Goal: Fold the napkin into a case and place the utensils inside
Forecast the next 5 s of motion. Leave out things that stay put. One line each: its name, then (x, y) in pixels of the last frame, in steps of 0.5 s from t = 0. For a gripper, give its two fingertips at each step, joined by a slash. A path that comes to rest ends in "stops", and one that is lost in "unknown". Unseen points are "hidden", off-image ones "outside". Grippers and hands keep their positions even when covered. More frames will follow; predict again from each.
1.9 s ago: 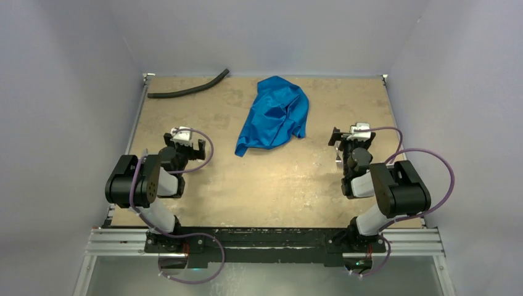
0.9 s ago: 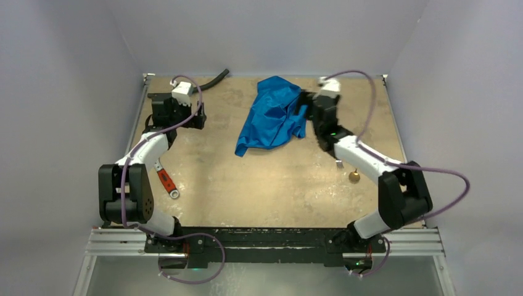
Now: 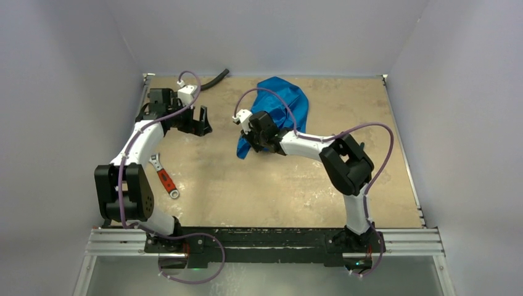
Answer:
blue cloth napkin: (275, 117) (277, 115) (275, 116) (275, 118) (273, 121) (251, 124) (241, 129) (237, 130) (238, 130) (234, 124) (229, 131)
robot's left gripper: (193, 124)/(212, 129) (225, 135)/(240, 149) (226, 137)/(243, 149) (228, 137)/(235, 142) (229, 135)/(232, 138) (203, 114)/(204, 115) (195, 112)/(196, 112) (194, 115)/(194, 115) (193, 112)/(193, 112) (187, 83)/(187, 84) (169, 74)/(170, 75)
robot's right gripper: (251, 143)/(252, 143) (253, 130)/(253, 130) (248, 124)/(248, 124) (245, 125)/(245, 125) (242, 127)/(242, 127) (252, 138)/(265, 129) (267, 159)/(279, 145) (252, 160)/(265, 150) (258, 153)/(258, 153) (271, 122)/(271, 122) (300, 121)/(300, 121)

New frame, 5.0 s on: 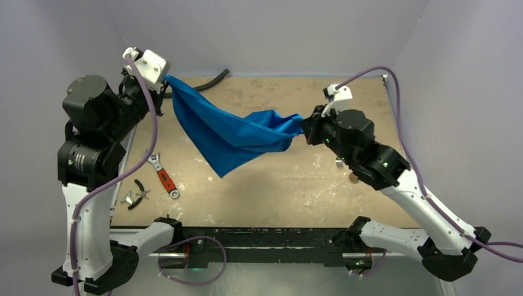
blue cloth napkin: (229, 132) (242, 163) (242, 166) (236, 156) (229, 145) (222, 134) (232, 142) (249, 152) (252, 139) stops
robot's left gripper: (169, 76)/(170, 77) (196, 121)/(196, 122) (198, 117)/(199, 118) (196, 115)/(196, 115) (192, 107)/(193, 107) (175, 76)/(176, 77) (163, 88)/(164, 89) (192, 106)/(193, 107) (195, 88)/(203, 93) (194, 110)/(207, 126) (209, 179)/(208, 195)
robot's right gripper: (300, 121)/(300, 121) (291, 150)/(297, 149) (259, 159)/(272, 144) (250, 183)/(259, 168) (264, 157)/(264, 157) (278, 133)/(278, 133) (297, 113)/(297, 113) (295, 102)/(295, 102) (288, 90)/(292, 88) (267, 119)/(290, 111) (267, 181)/(285, 172)

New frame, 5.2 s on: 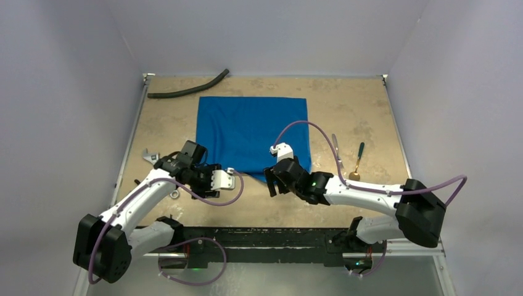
blue cloth napkin: (253, 137) (253, 137) (253, 137) (253, 137) (254, 136) (255, 135) (255, 135) (251, 149) (249, 157) (248, 152) (248, 148)
robot's left gripper: (211, 180)/(210, 195) (215, 180)/(213, 188) (211, 184)/(211, 185) (219, 145)/(219, 146) (213, 140)/(214, 140) (209, 134)/(210, 134) (199, 132)/(199, 132) (193, 160)/(194, 161) (191, 155)/(192, 156) (192, 132)/(192, 133) (194, 127)/(195, 128)
robot's right gripper: (269, 185)/(286, 177) (265, 187)/(282, 179) (261, 191)/(279, 181) (260, 190)/(276, 178) (259, 193)/(273, 181) (259, 184)/(268, 178) (262, 183)/(262, 183) (268, 194)/(268, 194) (266, 183)/(266, 183) (268, 142)/(268, 142) (268, 140)/(268, 140)

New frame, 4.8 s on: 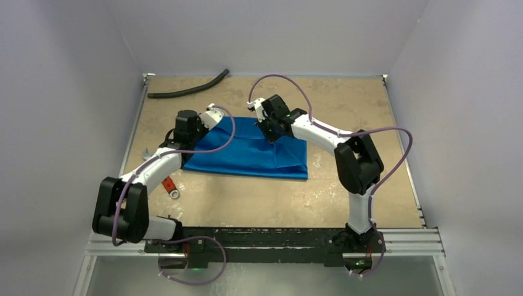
robot's left gripper: (194, 127)/(195, 127) (192, 125)/(193, 125) (194, 116)/(195, 116) (192, 117)/(194, 119) (187, 107)/(198, 114) (196, 126)/(205, 133) (194, 128)/(203, 136) (192, 133)/(200, 141) (188, 127)/(197, 136) stops
robot's right gripper: (267, 139)/(267, 139) (266, 134)/(266, 134) (267, 126)/(267, 126) (265, 126)/(274, 120) (278, 119)/(290, 114) (278, 162)/(289, 159) (271, 160)/(281, 158) (274, 147)/(283, 146) (281, 145)/(291, 137) (290, 157)/(297, 147) (291, 145)/(296, 138)

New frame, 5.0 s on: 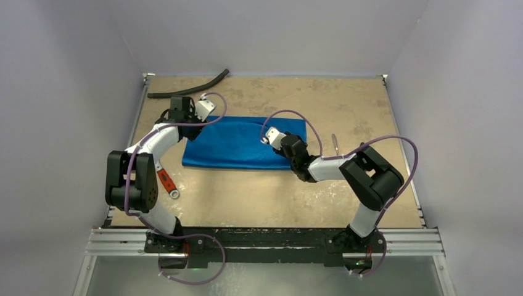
robot's left gripper: (185, 125)/(195, 133) (185, 125)/(194, 133) (184, 125)/(194, 133) (187, 124)/(196, 132) (193, 127)/(203, 136) (228, 154)/(232, 162) (238, 160)/(243, 166) (240, 161)/(244, 165) (241, 159)/(245, 164) (244, 156)/(248, 162) (245, 166)/(247, 167)
robot's right gripper: (291, 146)/(296, 139) (293, 135)/(294, 133) (299, 128)/(304, 125) (303, 117)/(314, 115) (285, 136)/(285, 136) (257, 164)/(257, 164) (257, 172)/(257, 172) (254, 166)/(254, 166) stops

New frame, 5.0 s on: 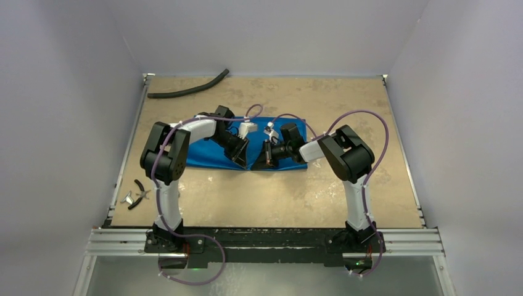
robot's left gripper: (246, 166)/(247, 167) (225, 163)/(226, 164) (201, 156)/(202, 157) (237, 158)/(237, 158) (231, 172)/(232, 172) (217, 170)/(217, 170) (198, 169)/(199, 169) (187, 164)/(187, 165) (186, 166)/(186, 166) (186, 166)/(186, 166) (185, 160)/(186, 160)
robot's right gripper: (252, 168)/(252, 168) (252, 168)/(252, 168) (253, 168)/(253, 168) (253, 169)/(253, 169) (254, 169)/(254, 169) (255, 170)/(255, 170) (255, 170)/(255, 170) (256, 170)/(256, 170) (277, 164)/(278, 164) (290, 165)/(292, 166) (290, 147)/(300, 151)

